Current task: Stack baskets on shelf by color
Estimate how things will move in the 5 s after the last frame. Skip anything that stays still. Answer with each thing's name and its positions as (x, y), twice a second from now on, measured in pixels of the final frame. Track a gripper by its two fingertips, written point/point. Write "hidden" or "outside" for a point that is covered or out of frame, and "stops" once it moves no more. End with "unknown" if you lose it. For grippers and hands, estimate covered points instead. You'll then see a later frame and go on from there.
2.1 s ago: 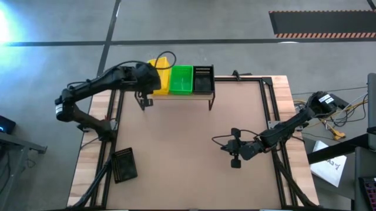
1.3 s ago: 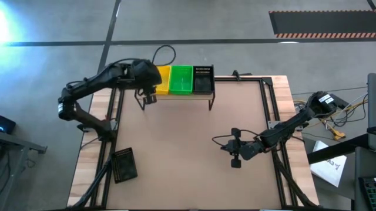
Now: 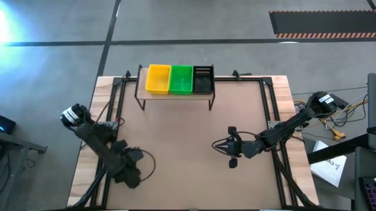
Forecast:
black basket: (124, 165) (164, 146) (172, 144) (175, 144) (188, 141) (193, 139) (199, 130) (204, 111) (204, 88) (204, 81) (203, 80)
robot's left gripper: (132, 157)/(132, 157) (182, 145)/(182, 145) (146, 138)/(146, 138) (173, 158)/(173, 158) (182, 152)/(182, 152) (177, 142)/(177, 142) (181, 145)/(181, 145) stops
robot's right gripper: (215, 146)/(215, 146) (215, 146)/(215, 146) (215, 148)/(215, 147) (217, 148)/(218, 143) (208, 157)/(208, 150) (192, 158)/(192, 151) (200, 150)/(200, 149) (210, 112)/(210, 112) (206, 87)/(206, 87) (205, 88)/(205, 86) (202, 90)/(203, 84)

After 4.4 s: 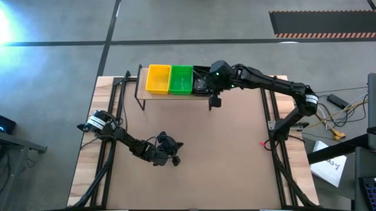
robot's left gripper: (183, 144)/(183, 144) (183, 144)/(183, 144) (184, 143)/(184, 143) (184, 143)/(184, 143) (184, 143)/(184, 143) (178, 129)/(178, 129) (173, 122)/(173, 122) (160, 117)/(160, 117) (155, 109)/(155, 109) (150, 111)/(150, 111) (148, 115)/(148, 115)
robot's right gripper: (204, 88)/(204, 87) (205, 91)/(205, 85) (200, 77)/(201, 76) (203, 71)/(203, 71) (193, 76)/(193, 76) (211, 96)/(211, 96) (234, 117)/(234, 117) (236, 123)/(236, 123) (236, 124)/(236, 124) (236, 118)/(236, 118) (236, 123)/(236, 123)

